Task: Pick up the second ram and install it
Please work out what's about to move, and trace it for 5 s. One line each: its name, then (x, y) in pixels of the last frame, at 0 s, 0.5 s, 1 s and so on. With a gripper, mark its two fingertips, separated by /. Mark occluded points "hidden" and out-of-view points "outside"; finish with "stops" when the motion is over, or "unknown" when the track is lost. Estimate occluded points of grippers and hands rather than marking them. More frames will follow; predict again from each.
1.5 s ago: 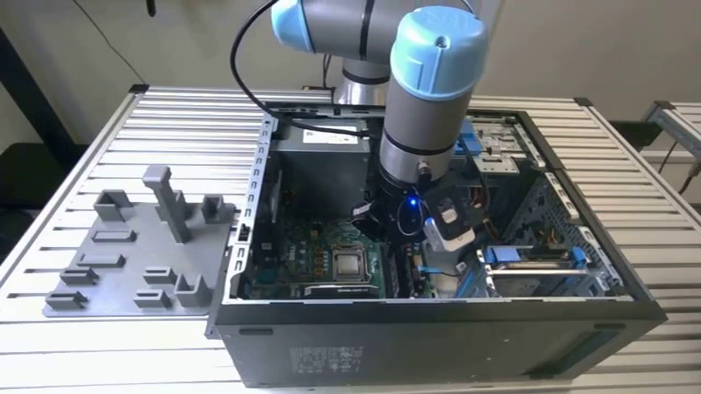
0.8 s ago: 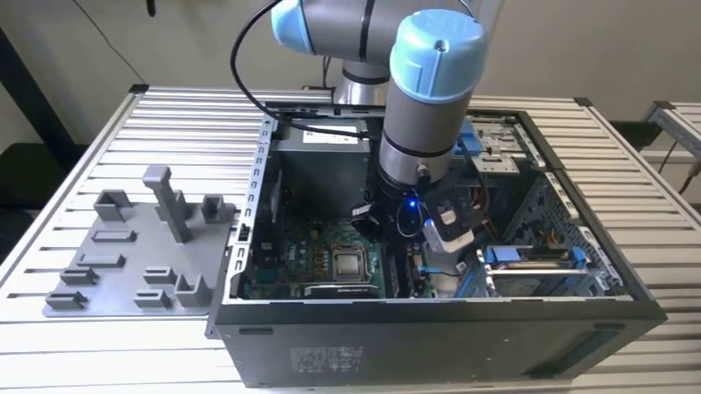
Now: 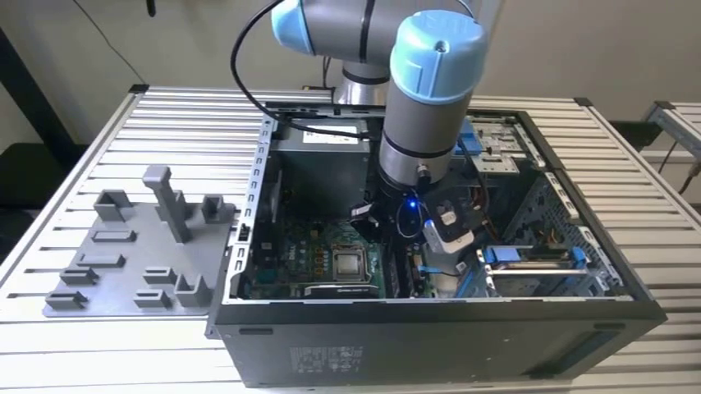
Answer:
gripper: (399, 253)/(386, 252) (400, 250)/(387, 250) (401, 245)/(388, 245) (402, 240)/(389, 240) (399, 240)/(392, 240) stops

